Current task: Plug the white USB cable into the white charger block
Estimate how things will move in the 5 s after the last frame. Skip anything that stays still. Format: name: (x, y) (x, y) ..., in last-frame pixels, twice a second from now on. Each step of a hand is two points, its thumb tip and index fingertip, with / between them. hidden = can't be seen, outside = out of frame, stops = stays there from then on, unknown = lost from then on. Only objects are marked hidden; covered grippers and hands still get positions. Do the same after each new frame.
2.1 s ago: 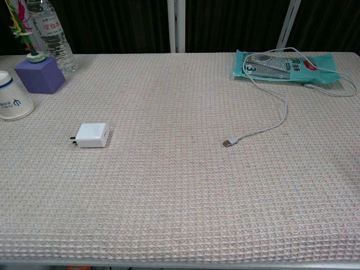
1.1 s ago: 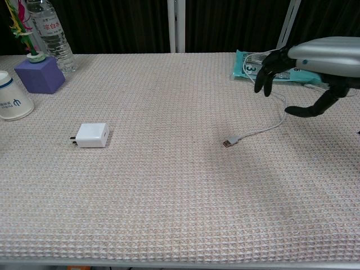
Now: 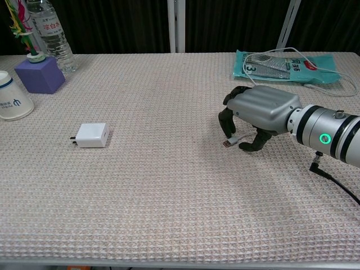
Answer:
white charger block: (92, 136) (92, 136) (92, 136) (92, 136) (92, 136) (92, 136) (92, 136) (92, 135) (92, 134) (91, 129) (105, 101)
white USB cable: (285, 90) (285, 90) (285, 89) (286, 87) (289, 82) (295, 70) (298, 69) (298, 70) (299, 71) (299, 71) (291, 72)
left robot hand: outside outside outside outside outside (41, 134)/(65, 97) (86, 145)/(96, 119) (90, 144)/(93, 123) (93, 141)/(94, 123) (91, 138)/(94, 119) (106, 110)/(106, 91)
right robot hand: (240, 146)/(229, 137) (238, 146)/(231, 138) (235, 143)/(228, 137) (237, 134)/(230, 129) (244, 113)/(237, 106) (274, 65)/(268, 57) (289, 56)/(282, 48) (288, 59)/(281, 51) (288, 61)/(282, 54) (288, 64)/(283, 55) (261, 67)/(255, 59)

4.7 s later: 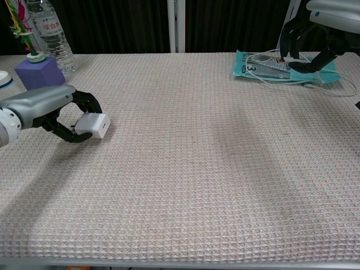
white charger block: (92, 125) (114, 86) (138, 65) (144, 62) (146, 64) (147, 66) (147, 66) (147, 67) (146, 68) stops
white USB cable: (299, 71) (286, 73) (268, 73) (260, 73) (257, 74) (256, 74) stops
left robot hand: (91, 134)/(94, 115) (116, 94)/(113, 75) (141, 73)/(133, 53) (148, 70)/(139, 51) (151, 71)/(141, 52) (152, 74)/(143, 54) (154, 74)/(145, 54) (155, 74)/(146, 54) (157, 75)/(147, 54) stops
right robot hand: (289, 65)/(283, 56) (242, 69)/(237, 61) (197, 67)/(193, 59) (180, 69)/(177, 61) (173, 69)/(170, 61) (172, 70)/(169, 62) (169, 70)/(167, 62) (167, 70)/(165, 63) (165, 71)/(163, 63) (167, 75)/(163, 64) (169, 73)/(166, 64)

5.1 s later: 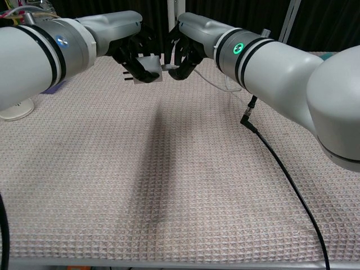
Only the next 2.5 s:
white charger block: (147, 70) (145, 70) (143, 69) (136, 75) (121, 106) (127, 115)
white USB cable: (253, 74) (253, 75) (252, 75) (249, 76) (244, 85) (247, 91)
left robot hand: (158, 75)/(147, 56) (156, 76)/(146, 56) (156, 75)/(146, 56) (147, 81)/(138, 63) (116, 105)/(117, 85) (84, 83)/(88, 54)
right robot hand: (169, 72)/(167, 64) (166, 73)/(164, 65) (165, 73)/(163, 65) (184, 84)/(184, 46) (263, 62)/(261, 22) (327, 56)/(335, 20)

